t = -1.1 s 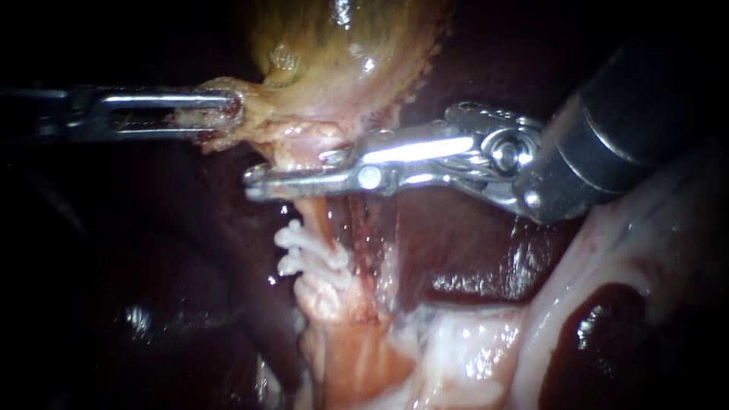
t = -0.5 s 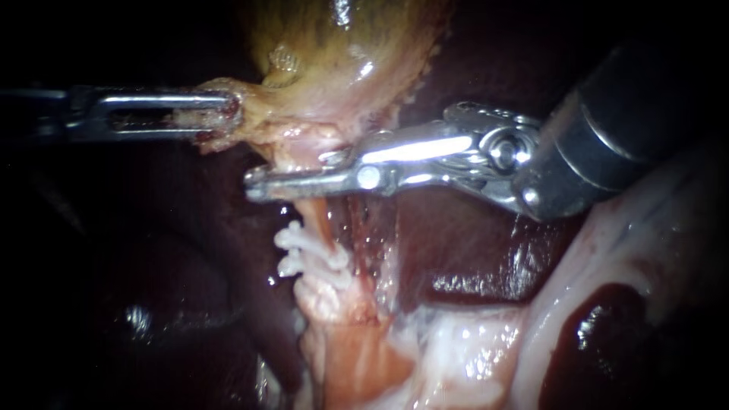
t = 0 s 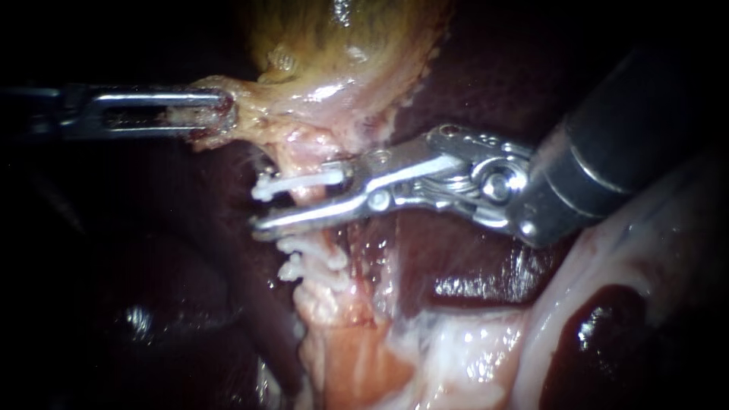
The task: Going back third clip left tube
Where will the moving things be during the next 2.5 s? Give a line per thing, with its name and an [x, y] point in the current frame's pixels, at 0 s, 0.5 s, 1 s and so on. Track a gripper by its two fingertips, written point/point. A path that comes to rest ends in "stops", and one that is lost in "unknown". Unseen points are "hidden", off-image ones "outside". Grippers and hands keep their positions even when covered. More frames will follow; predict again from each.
white surgical clip: [297, 182] [292, 182] [288, 184] [297, 189] [305, 193] [312, 196]
yellow-green gallbladder with ducts: [333, 88] [331, 90] [330, 92] [336, 95] [343, 98] [347, 100]
left gripper: [235, 102]/[232, 114] [231, 108]/[230, 120] [231, 110]/[230, 122] [248, 114]/[246, 126] [264, 117]/[262, 130] [277, 120]/[275, 133]
right gripper: [271, 169]/[255, 232] [321, 163]/[317, 232] [412, 197]/[416, 278] [427, 196]/[429, 275] [441, 195]/[443, 273] [452, 194]/[453, 271]

